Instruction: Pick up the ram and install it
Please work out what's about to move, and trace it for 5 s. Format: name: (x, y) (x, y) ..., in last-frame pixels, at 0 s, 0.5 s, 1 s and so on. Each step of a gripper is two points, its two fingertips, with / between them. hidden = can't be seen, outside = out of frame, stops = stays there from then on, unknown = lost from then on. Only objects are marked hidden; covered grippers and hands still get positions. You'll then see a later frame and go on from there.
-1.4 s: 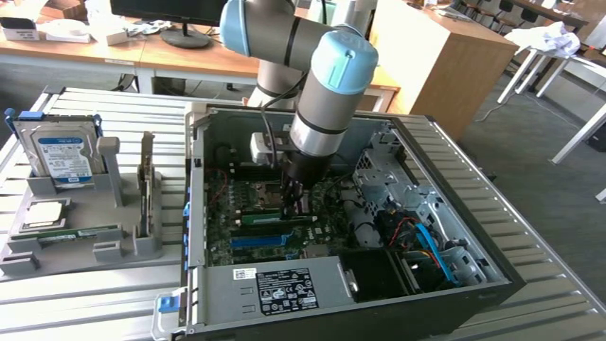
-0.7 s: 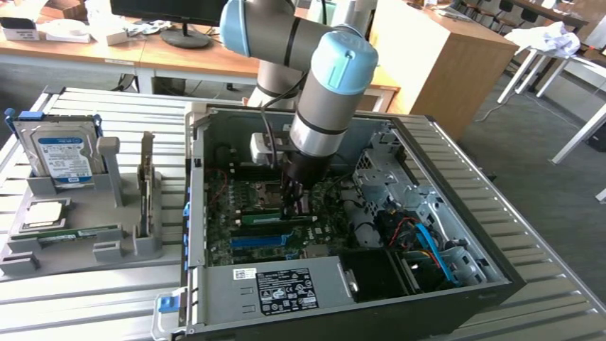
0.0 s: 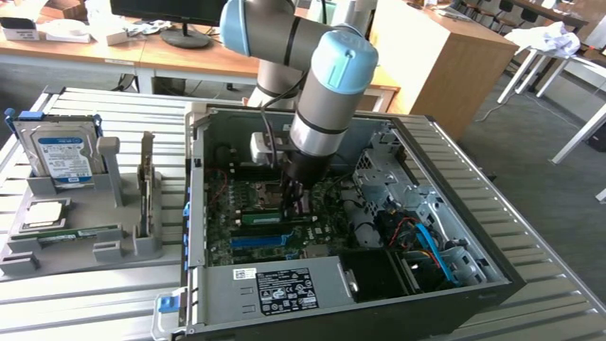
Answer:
gripper: (283, 214)/(285, 221) (285, 209)/(286, 216) (287, 202)/(288, 208) (294, 204)/(294, 204) (304, 204)/(304, 204) (314, 203)/(314, 204) (322, 202)/(322, 203) (327, 200)/(327, 200) (332, 197)/(332, 197) (335, 192)/(335, 192) (335, 191)/(335, 191)

